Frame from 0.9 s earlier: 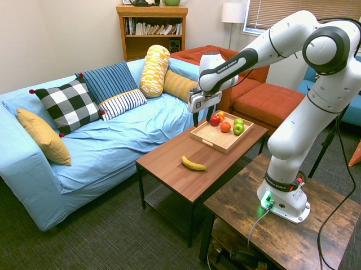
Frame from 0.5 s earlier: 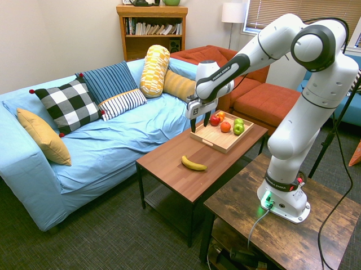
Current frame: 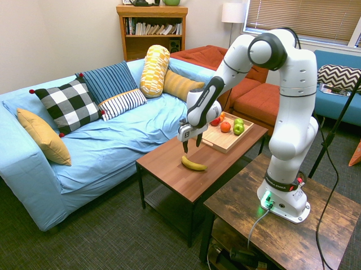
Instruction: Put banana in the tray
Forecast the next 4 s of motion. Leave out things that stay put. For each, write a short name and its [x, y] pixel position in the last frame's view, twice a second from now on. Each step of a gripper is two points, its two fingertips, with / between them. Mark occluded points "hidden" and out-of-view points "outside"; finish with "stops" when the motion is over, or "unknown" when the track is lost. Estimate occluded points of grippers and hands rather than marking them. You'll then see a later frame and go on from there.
yellow banana: [193, 165] [193, 165] [193, 165] [194, 165] [194, 165] [197, 146] [211, 131] [220, 130] [219, 135]
robot gripper: [186, 153]/[197, 147] [182, 162]/[193, 156] [183, 166]/[193, 160] [184, 167]/[192, 161] [185, 167]/[190, 162] [187, 146]/[191, 143] [202, 130]/[206, 127] [211, 129]/[215, 126] [210, 134]/[215, 131]

